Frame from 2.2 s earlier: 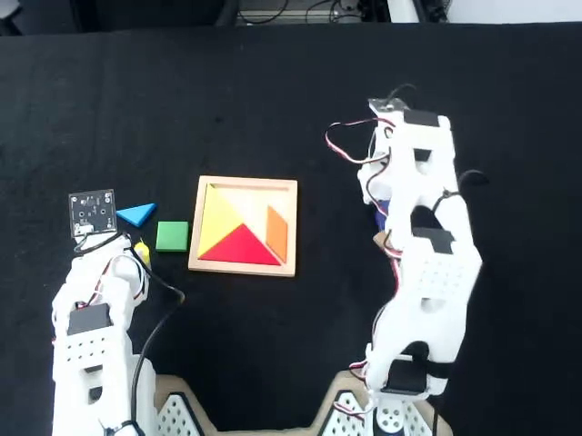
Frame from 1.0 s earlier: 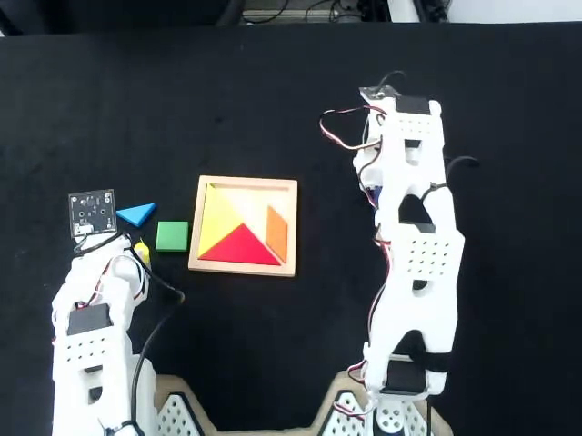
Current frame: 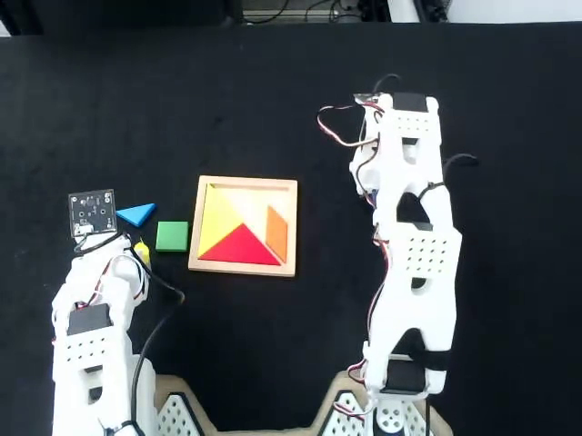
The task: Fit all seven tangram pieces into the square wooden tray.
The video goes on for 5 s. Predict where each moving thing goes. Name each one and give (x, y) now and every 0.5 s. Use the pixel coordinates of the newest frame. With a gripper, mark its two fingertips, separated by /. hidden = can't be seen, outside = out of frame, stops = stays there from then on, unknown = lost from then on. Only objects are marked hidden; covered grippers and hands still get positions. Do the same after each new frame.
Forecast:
purple triangle: (384, 203) (382, 205) (378, 207) (374, 205) (366, 194) (340, 194) (314, 194) (291, 199) (280, 202) (282, 203) hidden
right gripper: (374, 205)/(398, 205) (374, 205)/(397, 205) (373, 203)/(394, 205) (371, 197)/(391, 199) (363, 185)/(383, 186) (337, 187)/(357, 185) (310, 189)/(329, 185) (285, 194)/(303, 186) (272, 198)/(290, 189) (268, 203)/(286, 193) (258, 212)/(276, 201)

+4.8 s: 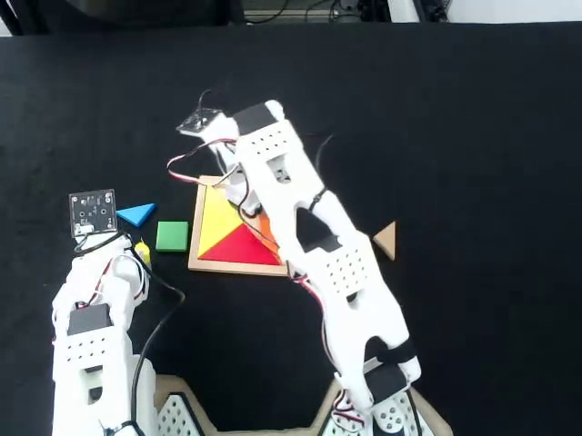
right gripper: (258, 208)/(276, 197) (256, 218)/(275, 206) (257, 211)/(276, 200) (264, 219)/(282, 207) (268, 215)/(288, 204) (290, 201)/(306, 194) (282, 201)/(299, 193) (259, 200)/(275, 191) (258, 194)/(274, 185) (324, 195)/(341, 190) (392, 201)/(410, 201)

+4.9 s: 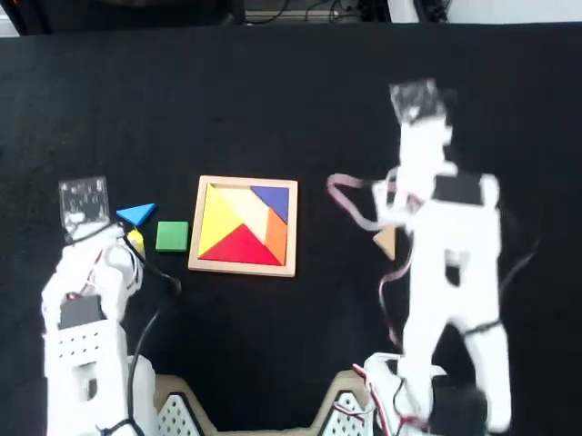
small tan triangle: (387, 240) hidden hidden hidden (399, 238) (402, 236) (404, 234) (404, 234) (404, 234) hidden hidden
left gripper: (135, 229)/(130, 232) (157, 226)/(150, 226) (179, 222)/(170, 220) (167, 229)/(159, 228) (147, 238)/(140, 240) stops
right gripper: (391, 197)/(409, 197) (394, 215)/(413, 217) (396, 233)/(418, 236) (394, 236)/(416, 239) (390, 236)/(413, 239) (392, 231)/(415, 233) (394, 228)/(417, 230) (394, 230)/(416, 231) (394, 231)/(416, 233) (393, 234)/(413, 236) (399, 232)/(417, 234)

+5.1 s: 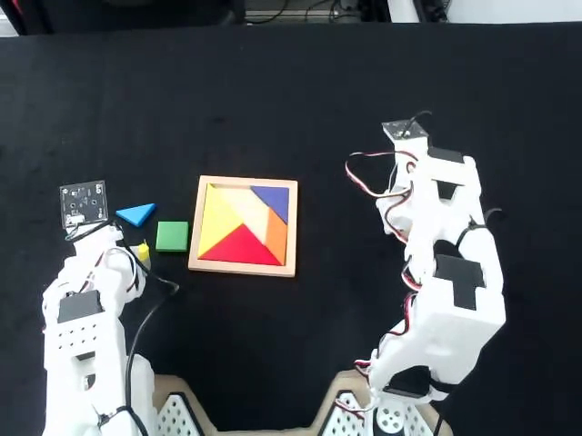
small tan triangle: hidden (403, 236) (357, 190) (264, 192) (256, 202) (256, 220) stops
right gripper: (400, 232)/(418, 233) (399, 231)/(417, 233) (351, 183)/(369, 183) (255, 183)/(273, 186) (246, 193)/(265, 197) (244, 212)/(263, 215) (246, 213)/(266, 217) (245, 214)/(267, 218) (241, 215)/(264, 217) (240, 213)/(261, 212) (245, 213)/(265, 210)

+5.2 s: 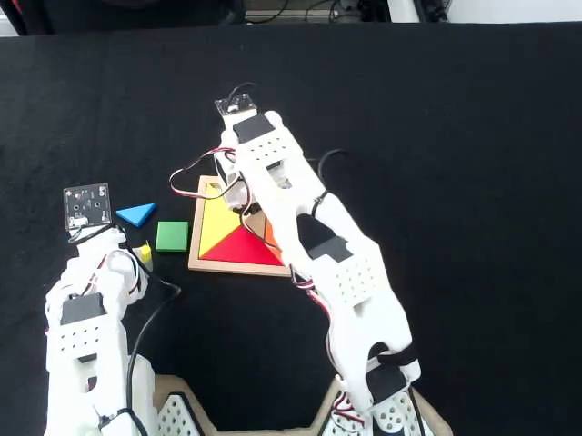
small tan triangle: (257, 223) (257, 226) (257, 230) (255, 228) (252, 224) (251, 229) (251, 233) stops
square wooden tray: (244, 225) (243, 227) (242, 228) (242, 229) (242, 229) (240, 233) (238, 237) stops
left gripper: (146, 241)/(140, 243) (146, 240)/(140, 243) (146, 239)/(140, 242) (146, 239)/(140, 242) (146, 239)/(140, 242) (150, 232)/(142, 234) (153, 226)/(145, 226) (157, 228)/(150, 221) (163, 245)/(159, 221) (169, 263)/(167, 221) (174, 256)/(173, 222)
right gripper: (248, 213)/(268, 210) (247, 215)/(267, 212) (246, 218)/(266, 215) (242, 217)/(262, 213) (236, 213)/(256, 209) (270, 187)/(290, 184) (304, 161)/(324, 159) (336, 161)/(356, 160) (364, 200)/(383, 202) (392, 240)/(410, 244) (396, 232)/(414, 236)

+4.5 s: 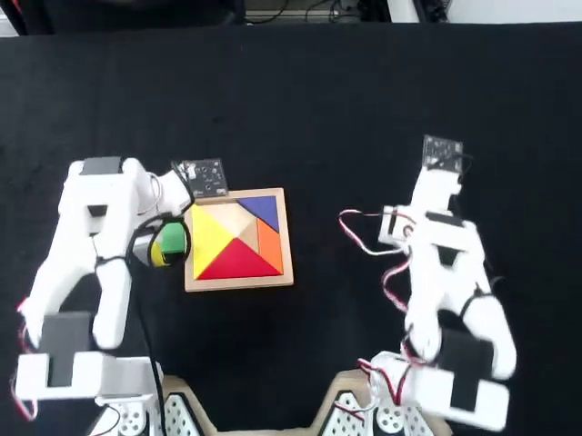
green square: (169, 237) (169, 237) (170, 237) (171, 236) (173, 235) hidden (231, 212) (232, 213) stops
left gripper: (169, 263)/(167, 221) (174, 256)/(173, 222) (178, 252)/(177, 222) (179, 251)/(178, 221) (180, 250)/(179, 220) (242, 213)/(223, 193) (248, 219)/(225, 200) (249, 220)/(225, 202) (251, 219)/(224, 202) (247, 212)/(220, 197) (227, 198)/(209, 186)
right gripper: (392, 240)/(410, 244) (396, 232)/(414, 236) (398, 227)/(416, 231) stops

